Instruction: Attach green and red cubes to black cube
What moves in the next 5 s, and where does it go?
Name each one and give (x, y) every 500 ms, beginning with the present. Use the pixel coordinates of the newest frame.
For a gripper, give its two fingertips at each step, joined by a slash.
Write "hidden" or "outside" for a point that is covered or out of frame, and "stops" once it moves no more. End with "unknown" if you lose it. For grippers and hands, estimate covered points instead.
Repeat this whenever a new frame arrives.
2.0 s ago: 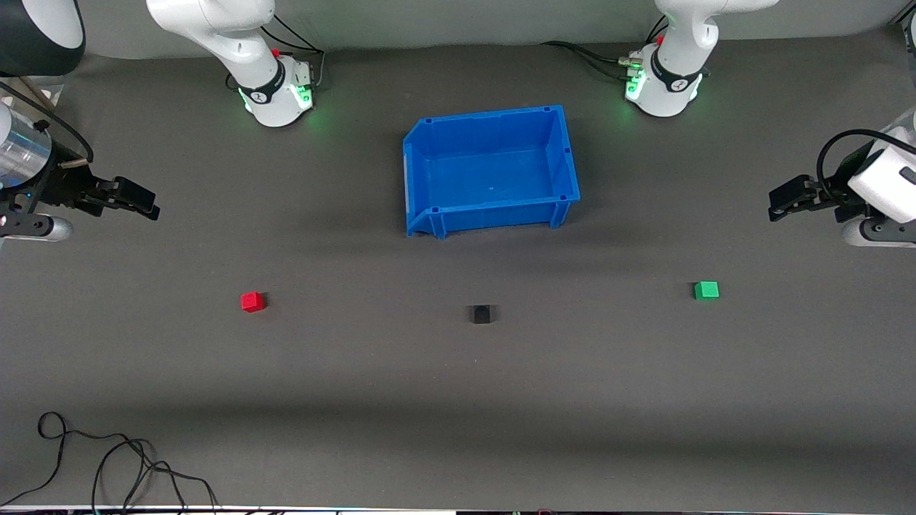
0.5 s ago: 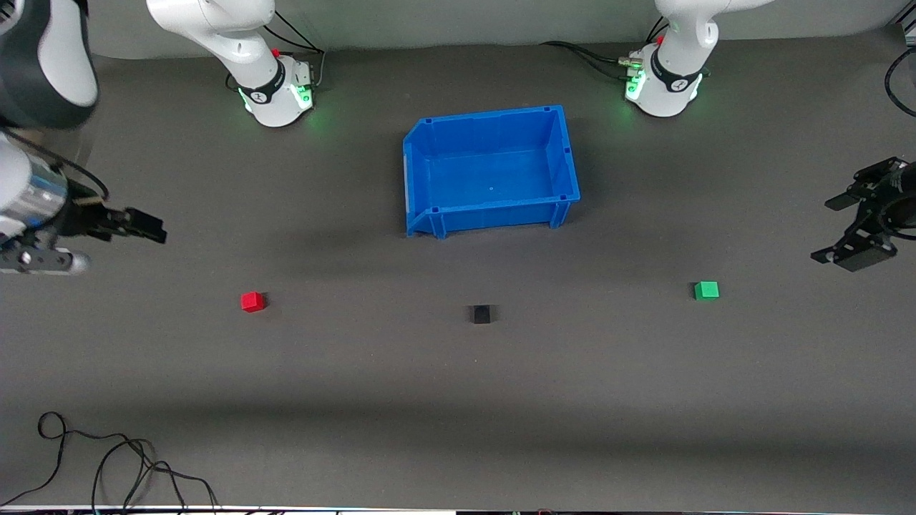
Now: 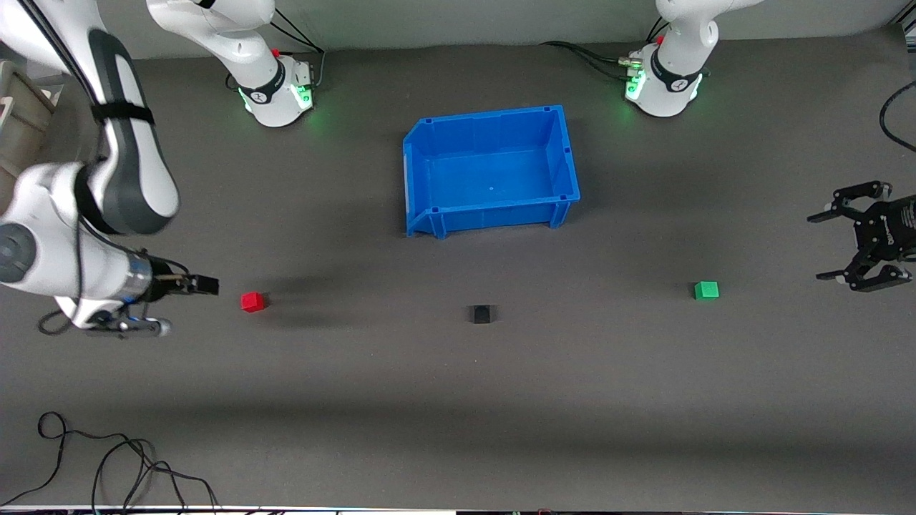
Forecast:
red cube: (252, 302) (252, 302) (252, 302) (252, 302) (253, 301) (260, 301) (281, 305) (301, 309) (336, 310) (367, 313) (396, 313)
green cube: (707, 290) (707, 290) (707, 290) (707, 290) (707, 292) (693, 299) (628, 307) (562, 315) (518, 314) (501, 316) (491, 313)
robot's left gripper: (819, 276)/(810, 223) (763, 301)/(753, 257) (730, 309)/(723, 271) (719, 314)/(711, 279) (714, 312)/(707, 283) (713, 312)/(709, 296) (674, 329)/(672, 312) (566, 330)/(566, 313) (517, 325)/(518, 309) (499, 326)/(499, 310) (490, 324)/(489, 308)
robot's right gripper: (173, 290)/(216, 291) (218, 317)/(256, 315) (239, 316)/(275, 313) (245, 314)/(274, 311) (245, 313)/(270, 311) (249, 310)/(264, 309) (250, 312)/(264, 313) (277, 314)/(286, 322) (333, 312)/(340, 326) (364, 310)/(367, 326) (389, 309)/(391, 325)

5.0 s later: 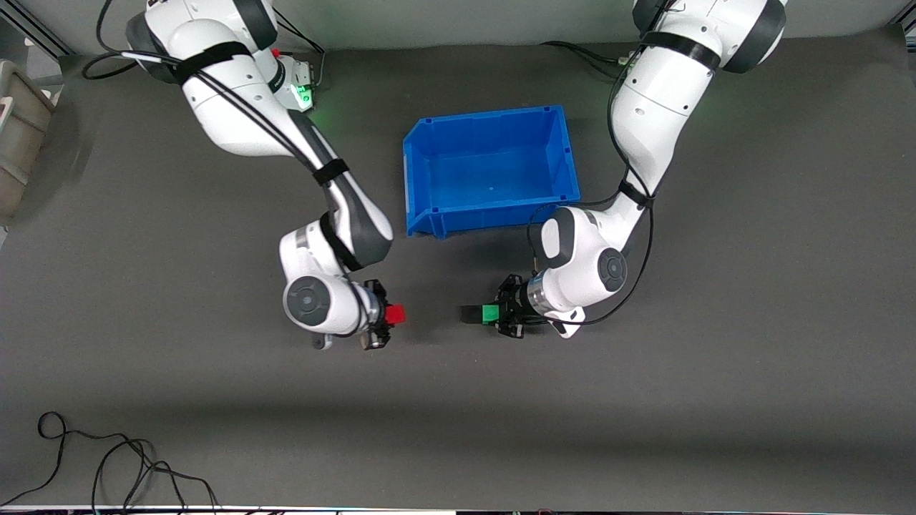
red cube: (395, 313) (422, 313) (440, 315) (446, 311) stops
robot's left gripper: (490, 324)/(490, 308) (482, 323)/(482, 299) (523, 347)/(523, 309) (623, 340)/(631, 300) (703, 322)/(720, 284) (767, 291)/(793, 258) (805, 251)/(858, 245) (777, 226)/(838, 228) (768, 219)/(830, 225) stops
robot's right gripper: (388, 309)/(390, 325) (418, 308)/(417, 324) (435, 310)/(434, 325) (441, 306)/(441, 322) (447, 301)/(447, 317) (447, 300)/(447, 321) (423, 310)/(422, 353) (328, 269)/(341, 318) (190, 231)/(225, 264) (112, 227)/(162, 238) (93, 231)/(143, 236)

